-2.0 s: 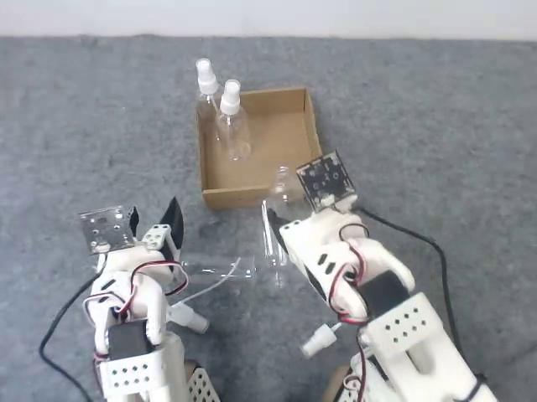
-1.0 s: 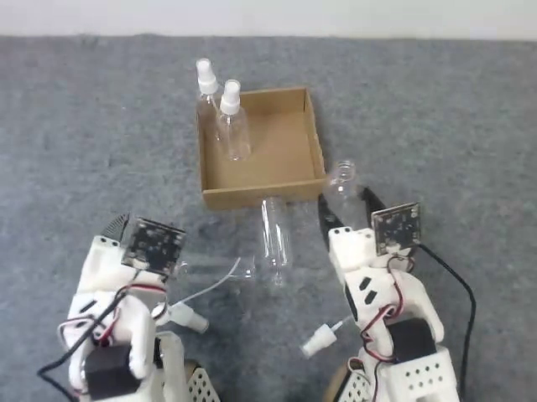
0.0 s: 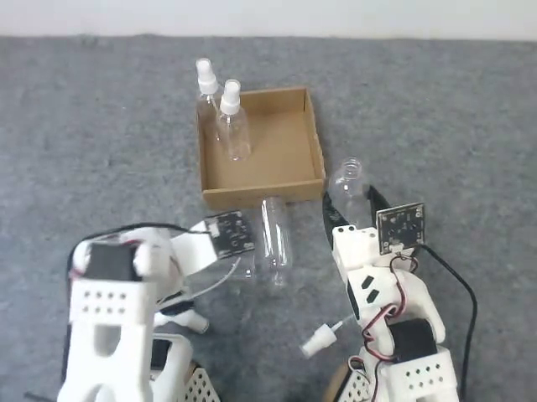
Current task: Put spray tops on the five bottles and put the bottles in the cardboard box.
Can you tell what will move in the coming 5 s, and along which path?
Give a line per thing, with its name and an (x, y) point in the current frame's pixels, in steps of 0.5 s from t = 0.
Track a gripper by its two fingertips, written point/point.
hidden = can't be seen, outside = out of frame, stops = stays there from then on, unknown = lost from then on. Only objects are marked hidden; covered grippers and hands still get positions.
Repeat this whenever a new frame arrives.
clear plastic bottle: (214, 267) (214, 267) (214, 267) (214, 267) (215, 262) (216, 258) (220, 232) (221, 217) (218, 221) stops
white spray top with tube: (177, 312) (177, 312) (177, 312) (177, 312) (178, 314) (179, 314) (179, 302) (180, 293) (183, 289) (190, 283) (199, 275)
white spray top with tube: (172, 307) (172, 307) (172, 307) (172, 307) (171, 306) (169, 303) (165, 291) hidden hidden hidden hidden
left gripper: (175, 276)/(186, 307) (179, 281)/(188, 313) (183, 286)/(190, 319) (188, 291)/(192, 325) (189, 296)/(194, 330) (191, 297)/(197, 330) (187, 279)/(194, 308) (181, 269)/(187, 296) (176, 273)/(182, 301) (181, 270)/(186, 299) (192, 262)/(197, 292)

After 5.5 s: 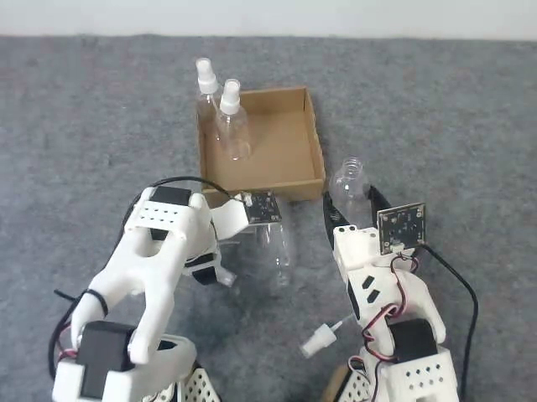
clear plastic bottle: (350, 194) (350, 194) (350, 194) (350, 194) (350, 194) (350, 194) (350, 194) (349, 195) (343, 199) (333, 204) (302, 219)
white spray top with tube: (207, 268) (209, 272) (210, 270) (210, 273) (209, 274) (208, 275) hidden hidden (196, 168) (194, 160) (191, 144)
white spray top with tube: (164, 272) hidden hidden (164, 289) (164, 293) (166, 297) (170, 302) stops
left gripper: (204, 255)/(207, 285) (212, 260)/(214, 290) (213, 257)/(214, 284) (215, 263)/(220, 289) (220, 268)/(224, 288) (218, 262)/(224, 280) (216, 244)/(227, 258) (204, 208)/(221, 217) (191, 157)/(214, 162) (173, 136)/(202, 135) (159, 125)/(188, 117)
right gripper: (325, 192)/(371, 185) (325, 192)/(371, 185) (325, 192)/(371, 185) (325, 192)/(371, 185) (325, 192)/(371, 185) (325, 192)/(371, 185) (325, 192)/(371, 185) (323, 192)/(369, 185) (317, 195)/(362, 186) (307, 200)/(351, 189) (277, 220)/(316, 201)

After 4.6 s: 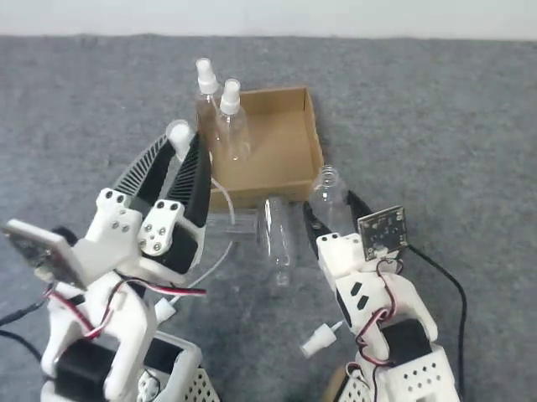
clear plastic bottle: (331, 204) (295, 223) (279, 229) (270, 230) stops
white spray top with tube: (193, 157) (190, 141) (175, 136) (194, 142) (188, 144) (191, 150) (198, 152) (190, 156) (205, 164) (233, 176) (253, 195)
left gripper: (169, 133)/(199, 131) (156, 123)/(185, 114) (131, 120)/(161, 106) (152, 122)/(180, 111) (143, 126)/(174, 113) (146, 132)/(177, 120) (156, 132)/(186, 122) (146, 139)/(179, 130) (166, 145)/(197, 138) (204, 152)/(232, 149) (234, 165)/(261, 167)
right gripper: (305, 201)/(348, 190) (270, 224)/(308, 203) (253, 232)/(289, 207) (243, 233)/(278, 203) stops

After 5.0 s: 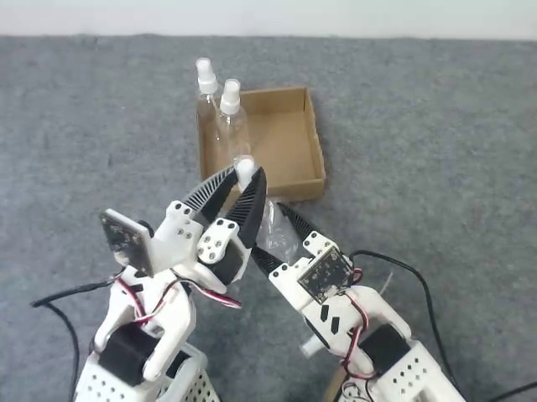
clear plastic bottle: (270, 230) (275, 229) (274, 229) (274, 228) (276, 228) (275, 227) (269, 228) (257, 236) (262, 238) (268, 237) (268, 226)
white spray top with tube: (253, 195) (260, 203) (258, 203) (258, 203) (259, 203) (259, 202) (260, 201) (249, 211) (260, 215) (272, 225) (275, 220)
left gripper: (234, 165)/(261, 167) (240, 173)/(270, 180) (220, 175)/(261, 184) (217, 183)/(259, 196) (209, 183)/(251, 198) (191, 182)/(233, 193) (159, 175)/(203, 177) (181, 173)/(223, 179) (207, 179)/(247, 190) (219, 186)/(257, 200) (203, 186)/(243, 194)
right gripper: (243, 233)/(278, 203) (247, 231)/(281, 200) (247, 231)/(281, 200) (247, 231)/(282, 200) (248, 228)/(284, 199) (247, 227)/(284, 200) (244, 228)/(283, 204) (234, 238)/(271, 211) (237, 238)/(275, 211) (241, 241)/(281, 212) (243, 230)/(287, 209)

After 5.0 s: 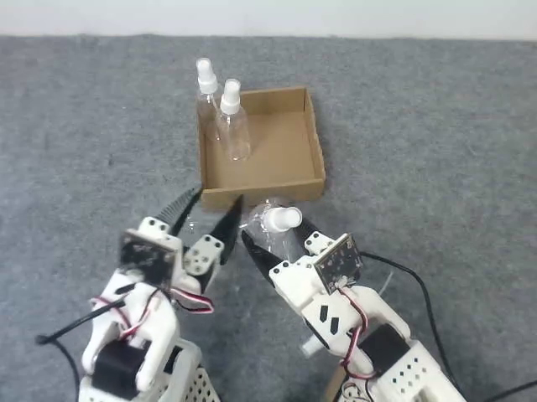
clear plastic bottle: (268, 226) (268, 226) (273, 221) (281, 211) (269, 180) (243, 154) (229, 149) (229, 158) (231, 160) stops
white spray top with tube: (275, 220) (275, 220) (283, 214) (295, 205) (284, 168) (247, 131) (230, 125) (229, 137) (231, 139) stops
left gripper: (203, 186)/(243, 194) (135, 183)/(176, 182) (112, 196)/(152, 188) (115, 208)/(156, 200) stops
right gripper: (243, 230)/(287, 209) (243, 230)/(287, 209) (249, 224)/(296, 205) (260, 213)/(311, 199) (248, 180)/(300, 166) (221, 151)/(266, 139) (210, 148)/(250, 137) (212, 162)/(250, 148) (214, 165)/(251, 152) (217, 166)/(253, 153) (220, 172)/(257, 156)

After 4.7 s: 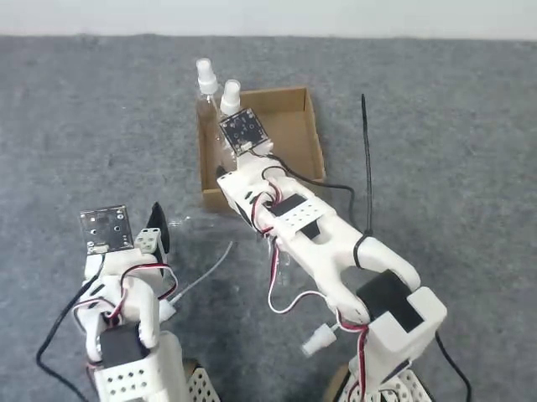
clear plastic bottle: (279, 240) (279, 240) (279, 240) (279, 240) (279, 240) hidden (279, 240) (279, 240) (279, 240) (283, 239) (293, 242)
left gripper: (116, 210)/(157, 202) (115, 210)/(156, 202) (115, 210)/(156, 202) (108, 211)/(149, 203) (89, 214)/(127, 201) (85, 214)/(122, 201) stops
right gripper: (218, 167)/(253, 153) (222, 175)/(259, 158) (226, 183)/(264, 163) (232, 192)/(272, 170) (250, 212)/(290, 191) (250, 238)/(288, 213) (251, 242)/(289, 220) (253, 241)/(291, 223) (255, 240)/(293, 225) (266, 240)/(297, 228) (278, 240)/(307, 234)

